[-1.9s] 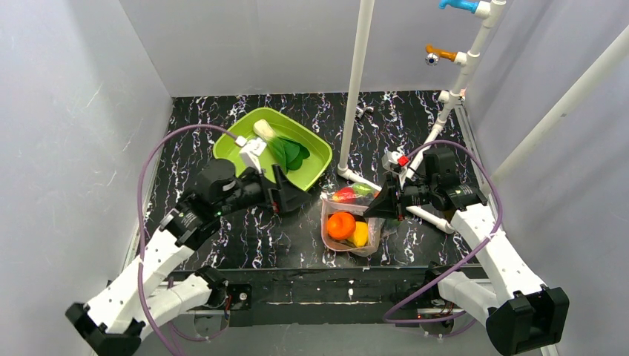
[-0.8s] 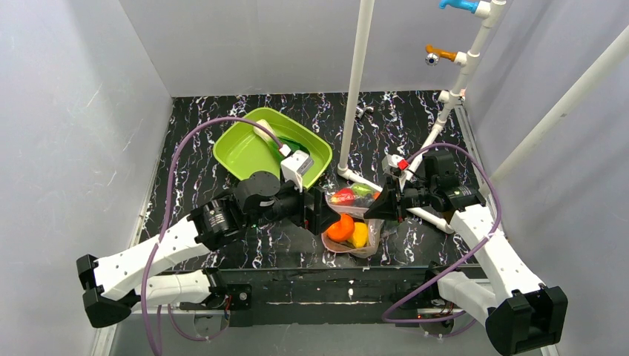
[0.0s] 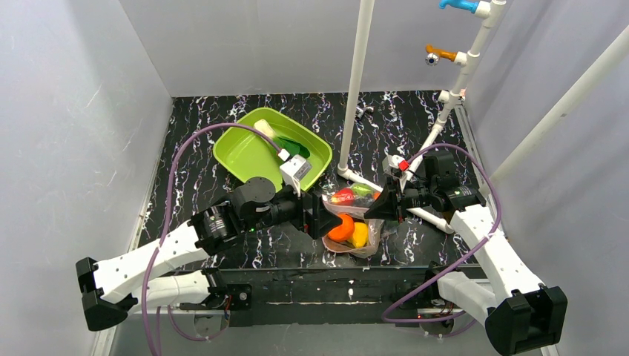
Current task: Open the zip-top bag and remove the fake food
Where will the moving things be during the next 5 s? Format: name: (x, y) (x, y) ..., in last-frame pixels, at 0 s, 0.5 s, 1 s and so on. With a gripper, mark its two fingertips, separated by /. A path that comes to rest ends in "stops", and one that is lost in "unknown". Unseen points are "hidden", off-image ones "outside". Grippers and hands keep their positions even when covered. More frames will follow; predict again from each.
fake orange: (340, 227) (338, 227) (337, 226) (335, 225) (337, 223) (339, 221) (338, 220) (332, 216) (327, 212) (328, 208) (322, 202)
robot's left gripper: (320, 202)/(342, 219) (328, 206)/(344, 218) (345, 217)/(354, 223) (335, 217)/(351, 224) (324, 212)/(343, 218) (323, 219)/(341, 223) (324, 218)/(338, 222) (326, 214)/(340, 219) (321, 211)/(334, 214) (323, 205)/(334, 208) (321, 201)/(331, 201)
robot's right gripper: (363, 213)/(363, 213) (363, 213)/(363, 213) (364, 213)/(364, 213) (360, 207)/(360, 207) (353, 192)/(353, 192) (352, 191)/(352, 191) (352, 191)/(352, 191) (353, 192)/(353, 192) (352, 195)/(352, 195) stops

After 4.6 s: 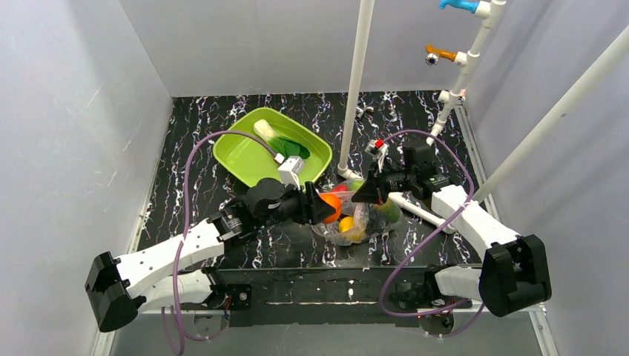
fake orange: (328, 208) (321, 201) (314, 195) (291, 188) (271, 182) (266, 177) (266, 173) stops
robot's left gripper: (323, 205)/(334, 208) (321, 201)/(331, 201) (313, 195)/(322, 194) (283, 186)/(294, 183) (264, 180)/(276, 175) (256, 172)/(266, 166) (254, 168)/(264, 161) (254, 167)/(264, 159) (247, 167)/(266, 155) (249, 159)/(270, 148) (262, 177)/(281, 171)

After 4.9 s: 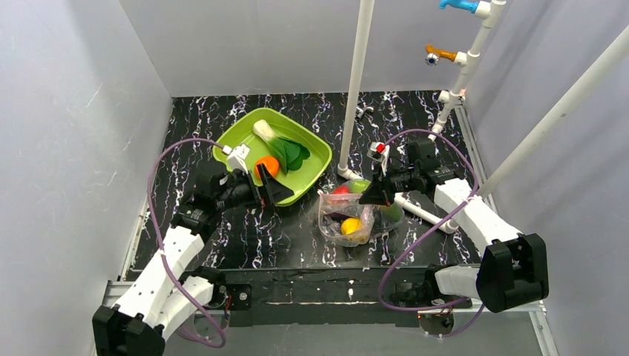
robot's left gripper: (275, 195)/(293, 191) (303, 205)/(319, 208) (340, 213)/(354, 216) (338, 217)/(351, 220) (339, 223)/(355, 224) (338, 226)/(359, 227) (338, 231)/(358, 233) (344, 235)/(366, 237) (344, 234)/(366, 236) (343, 226)/(366, 231) (344, 219)/(366, 224)

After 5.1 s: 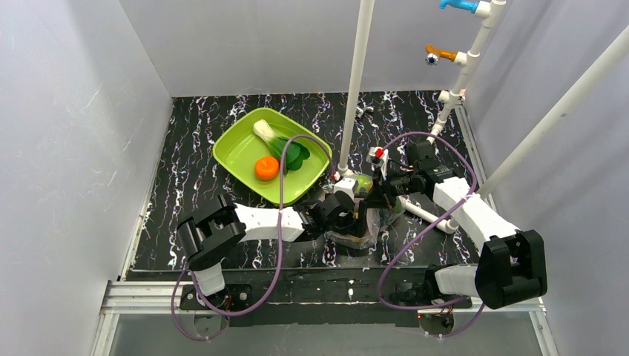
yellow fake pear: (356, 222) (357, 223) (357, 225) (355, 221) (350, 213) (345, 210) (341, 206) (335, 197) (320, 182) (296, 181) (282, 182)
green and orange fake mango: (391, 203) (391, 203) (391, 203) (391, 204) (390, 207) (389, 209) (391, 213) (393, 219) stops
robot's left gripper: (344, 219)/(366, 225) (345, 219)/(367, 225) (350, 221)/(365, 225) (344, 214)/(361, 220) (334, 209)/(352, 214) (332, 207)/(349, 211) (328, 200)/(345, 202) (323, 190)/(341, 190) (299, 177)/(316, 174) (271, 178)/(289, 175) (269, 180)/(288, 180)

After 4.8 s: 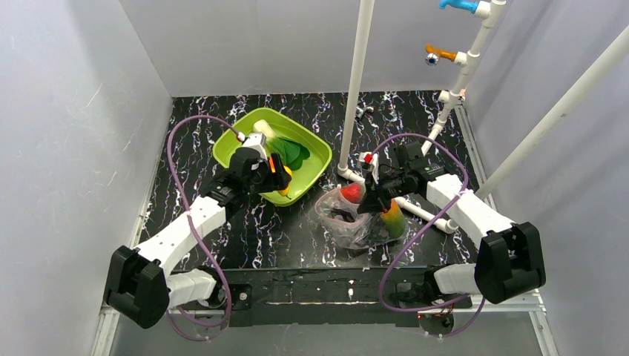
dark fake grape bunch: (351, 226) (351, 226) (351, 226) (351, 226) (351, 226) (352, 228) (355, 231) (360, 233) stops
dark purple fake eggplant: (343, 214) (343, 214) (343, 214) (343, 214) (343, 214) (345, 221) (347, 226) (351, 228) (353, 228) hidden hidden
robot's left gripper: (270, 178)/(288, 177) (269, 180)/(287, 180) (268, 182)/(286, 181) (267, 182)/(284, 181) (260, 182)/(287, 179) (257, 174)/(284, 171) (273, 190)/(294, 185) (299, 207)/(314, 205) (321, 216)/(334, 221) (340, 221)/(357, 232) (342, 224)/(360, 237)
robot's right gripper: (357, 210)/(357, 210) (357, 210)/(357, 210) (357, 209)/(357, 209) (357, 209)/(357, 209) (357, 209)/(357, 209) (358, 210)/(358, 210) (362, 210)/(362, 210) (368, 214)/(368, 214) stops

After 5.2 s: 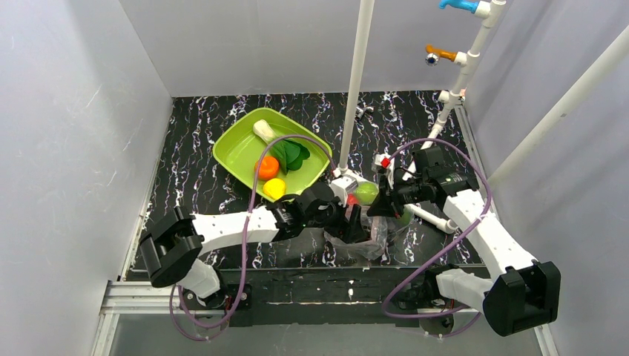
dark fake grape bunch: (359, 233) (359, 230) (359, 228) (354, 225) (351, 224) (348, 223) (345, 222) (334, 217) (316, 199) (298, 179) (290, 172)
robot's left gripper: (349, 224)/(365, 234) (349, 225)/(366, 233) (358, 232)/(362, 233) (353, 226)/(355, 227) (341, 227)/(343, 229) (342, 222)/(344, 223) (332, 216)/(334, 218) (314, 207)/(316, 209) (297, 189)/(300, 191) (280, 174)/(283, 175) (269, 160)/(271, 162)

